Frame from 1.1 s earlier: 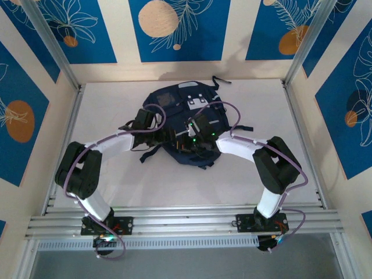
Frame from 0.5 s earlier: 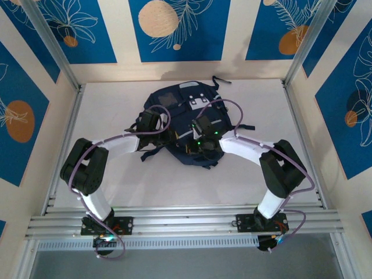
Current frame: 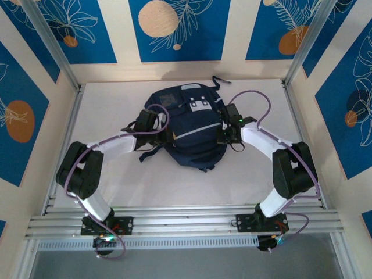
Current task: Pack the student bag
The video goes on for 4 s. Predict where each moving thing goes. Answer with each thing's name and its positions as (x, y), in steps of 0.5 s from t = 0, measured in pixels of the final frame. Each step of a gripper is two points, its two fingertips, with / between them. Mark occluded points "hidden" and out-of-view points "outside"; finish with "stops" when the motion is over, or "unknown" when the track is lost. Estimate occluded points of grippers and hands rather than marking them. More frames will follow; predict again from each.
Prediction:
navy blue backpack: (187, 124) (193, 126) (190, 124) (190, 123) (193, 122) stops
robot's left gripper: (172, 137)/(172, 137) (163, 124)/(164, 124) (152, 130)/(162, 127) (152, 150)/(155, 149) (154, 149)/(154, 149) (152, 146)/(162, 142) (118, 125)/(139, 125) (105, 130)/(126, 132) (106, 135)/(127, 135)
robot's right gripper: (223, 139)/(223, 139) (204, 153)/(204, 153) (176, 151)/(176, 150) (177, 154)/(177, 154) (199, 152)/(199, 152) (206, 141)/(215, 140) (233, 133)/(245, 132) (236, 133)/(254, 133) (236, 130)/(254, 129)

